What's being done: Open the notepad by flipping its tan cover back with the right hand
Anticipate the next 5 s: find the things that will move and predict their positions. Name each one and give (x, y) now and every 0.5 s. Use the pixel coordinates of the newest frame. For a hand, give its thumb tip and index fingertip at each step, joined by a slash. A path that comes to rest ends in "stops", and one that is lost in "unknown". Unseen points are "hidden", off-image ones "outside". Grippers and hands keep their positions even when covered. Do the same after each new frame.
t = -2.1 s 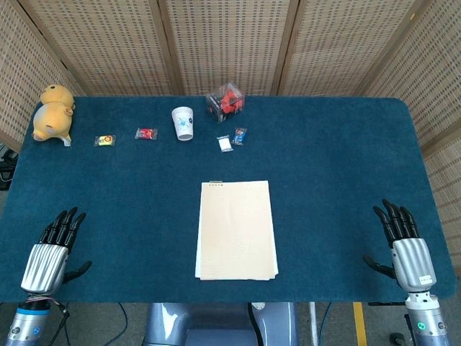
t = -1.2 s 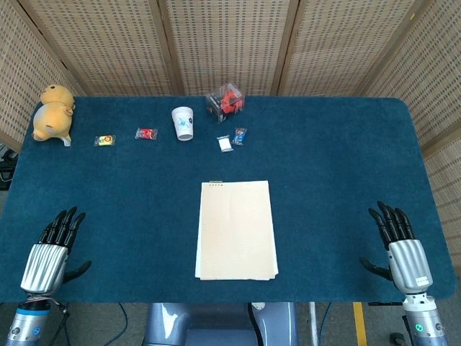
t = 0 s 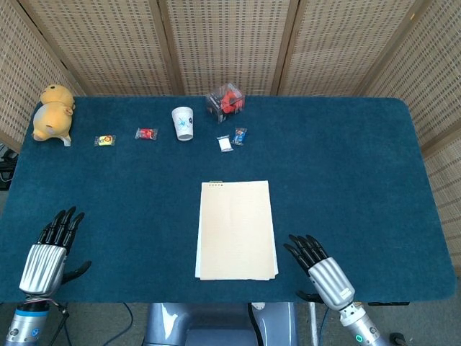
notepad with tan cover: (236, 230) (236, 230) (236, 230) (236, 230) (236, 230) (236, 230) (236, 230) (235, 227) (234, 218) (233, 216) (233, 213)
right robot hand: (296, 292)/(284, 244) (279, 290)/(265, 243) (264, 291)/(248, 245) (258, 285)/(245, 239) (255, 285)/(242, 239) (249, 285)/(238, 239) (245, 282)/(235, 236) (243, 278)/(234, 233) (244, 261)/(235, 224) (249, 254)/(237, 212) (248, 240)/(239, 213)

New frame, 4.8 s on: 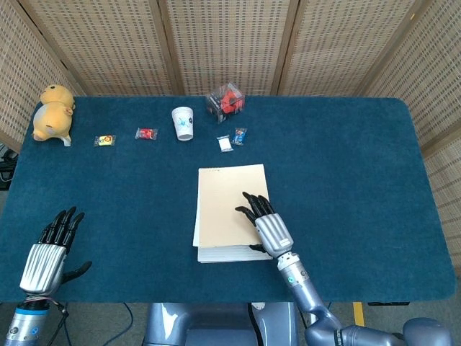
notepad with tan cover: (233, 213) (233, 212) (233, 212) (237, 218) (245, 234) (250, 247) (257, 257) (260, 264) (261, 267) (260, 264) (256, 259)
right robot hand: (249, 246)/(236, 209) (246, 231)/(243, 218) (248, 218)/(247, 210) (260, 228)/(258, 220) (270, 252)/(267, 242) (276, 270)/(272, 259) (285, 280)/(282, 269) (288, 291)/(285, 279) (287, 289)/(284, 277) (280, 259)/(276, 248) (267, 224)/(264, 214)

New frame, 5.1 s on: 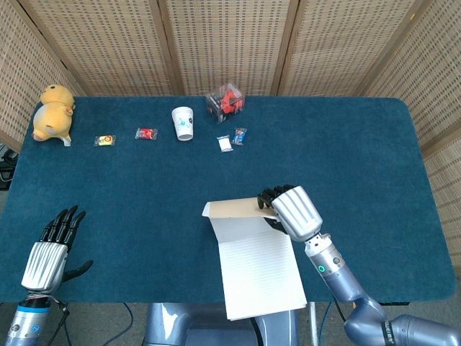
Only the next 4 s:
notepad with tan cover: (256, 258) (254, 249) (251, 240) (246, 230) (243, 224) (241, 222) (241, 218) stops
right robot hand: (264, 218)/(261, 208) (253, 191)/(251, 182) (243, 170)/(242, 164) (235, 154)/(234, 147) (226, 147)/(224, 139) (222, 148)/(217, 133) (216, 152)/(206, 119) (218, 156)/(201, 109) (227, 157)/(210, 109)

